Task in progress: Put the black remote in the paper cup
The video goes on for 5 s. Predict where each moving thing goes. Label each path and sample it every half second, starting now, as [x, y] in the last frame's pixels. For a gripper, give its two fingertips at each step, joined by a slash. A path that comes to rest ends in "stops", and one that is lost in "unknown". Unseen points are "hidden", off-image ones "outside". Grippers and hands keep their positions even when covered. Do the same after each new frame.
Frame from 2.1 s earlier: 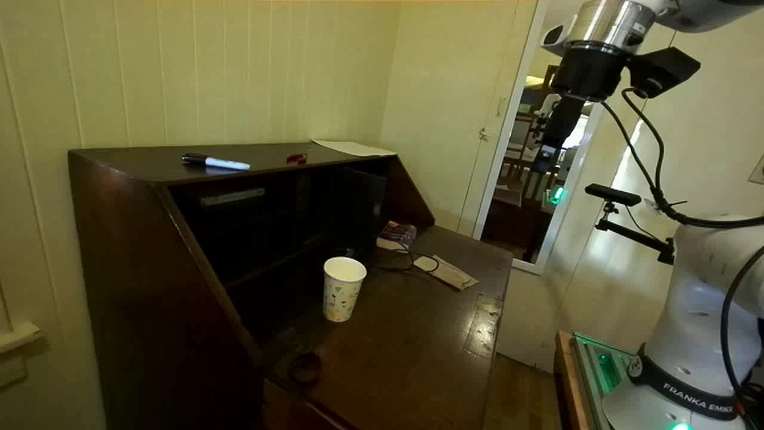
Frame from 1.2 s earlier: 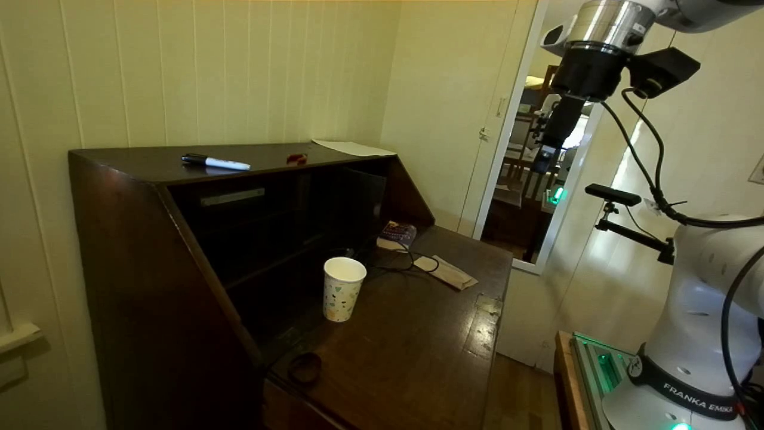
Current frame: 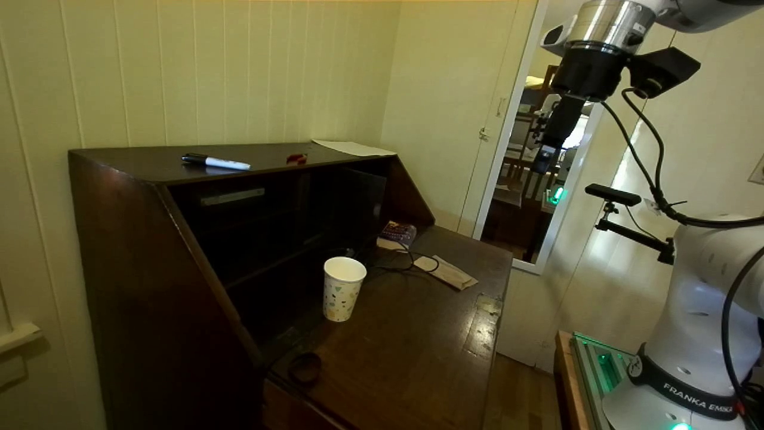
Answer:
gripper: [538, 168]/[534, 172] [538, 168]/[534, 172] [538, 168]/[534, 172] [493, 161]/[471, 158] [445, 185]/[414, 181] [438, 188]/[406, 183] [420, 207]/[387, 199] [384, 230]/[351, 222] [382, 236]/[349, 229] [364, 254]/[333, 247] [355, 260]/[327, 254]

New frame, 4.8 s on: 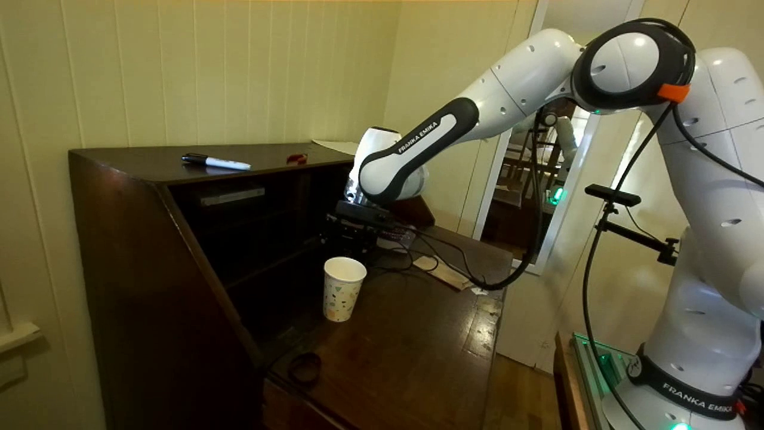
black remote: [347, 259] [347, 259] [348, 249] [350, 238] [361, 242] [374, 251] [387, 260] [390, 269] [392, 276] stops
thin black cable: [406, 259] [405, 258] [401, 253] [396, 247] [399, 245] [404, 244] [409, 243] [409, 245] [409, 248] stops
gripper: [357, 258]/[326, 251] [353, 260]/[334, 257] [347, 250]/[336, 248] [347, 213]/[336, 211] [356, 213]/[346, 212] [382, 230]/[372, 231] [394, 237]/[385, 239] [392, 260]/[383, 263] [406, 248]/[382, 253] [412, 237]/[380, 243] [413, 244]/[387, 256]

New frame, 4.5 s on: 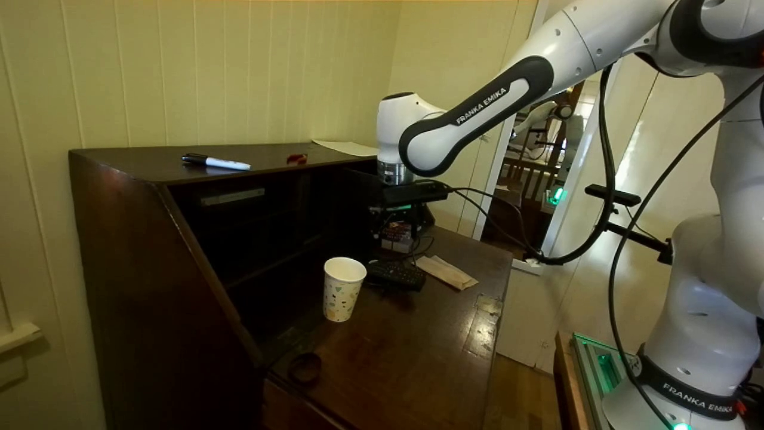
black remote: [395, 276] [395, 276] [395, 276] [395, 276] [395, 276] [395, 276] [395, 276] [392, 273] [385, 237] [378, 206] [378, 202]
gripper: [413, 238]/[381, 244] [413, 244]/[387, 257] [411, 245]/[388, 260] [419, 257]/[401, 277] [420, 261]/[408, 285] [419, 265]/[410, 290] [421, 275]/[413, 300] [420, 281]/[416, 292] [406, 256]/[400, 264] [394, 233]/[387, 237] [390, 229]/[380, 228]

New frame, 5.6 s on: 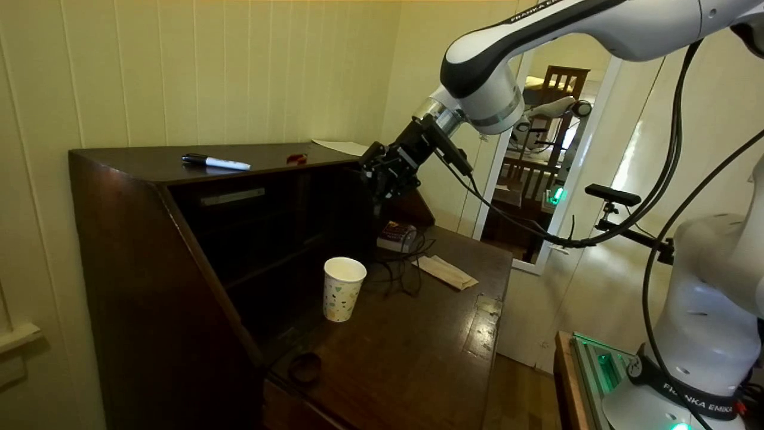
black remote: [375, 189] [365, 173] [354, 157] [337, 143] [337, 146] [357, 185] [365, 208] [364, 220] [362, 227] [361, 222] [356, 232]
gripper: [375, 203]/[365, 196] [369, 204]/[360, 196] [345, 177]/[337, 162] [338, 146]/[332, 125] [346, 144]/[339, 122] [374, 180]/[363, 162] [388, 221]/[377, 205] [380, 224]/[371, 209] [369, 220]/[360, 206] [358, 204]/[350, 192] [355, 212]/[347, 201]

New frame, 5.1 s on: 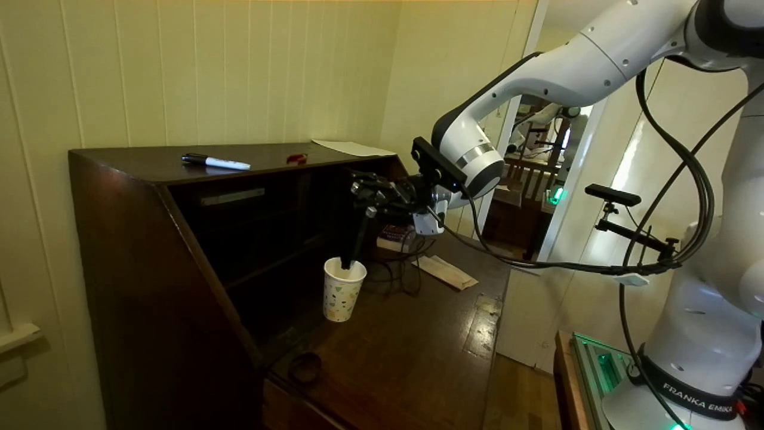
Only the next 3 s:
black remote: [356, 233] [354, 242] [352, 251] [351, 258] [349, 266] [347, 272] [347, 276]
gripper: [355, 214]/[346, 203] [353, 226]/[344, 215] [348, 235]/[339, 225] [348, 241]/[339, 231] [340, 256]/[332, 247] [342, 259]/[325, 242] [361, 240]/[333, 217]

